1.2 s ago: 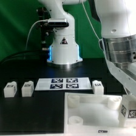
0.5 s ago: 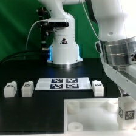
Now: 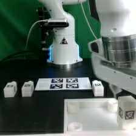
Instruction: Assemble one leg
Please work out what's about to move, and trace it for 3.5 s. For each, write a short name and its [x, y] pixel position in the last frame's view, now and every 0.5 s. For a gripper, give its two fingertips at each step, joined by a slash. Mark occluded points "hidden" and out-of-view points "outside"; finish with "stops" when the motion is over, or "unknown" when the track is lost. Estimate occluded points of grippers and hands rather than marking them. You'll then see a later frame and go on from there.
white square tabletop: [100, 119] [100, 119] [100, 119] [100, 118] [98, 107] [96, 110] [86, 115] [86, 115]
white table leg with tags: [127, 114] [127, 114] [127, 114] [127, 114] [134, 117] [133, 118] [110, 109] [110, 109]
robot gripper: [120, 101]/[135, 115] [114, 105]/[135, 110] [113, 112]/[135, 108] [115, 110]/[135, 111] [128, 108]/[135, 113] [130, 110]/[135, 113] [130, 99]/[134, 102] [127, 86]/[131, 88]

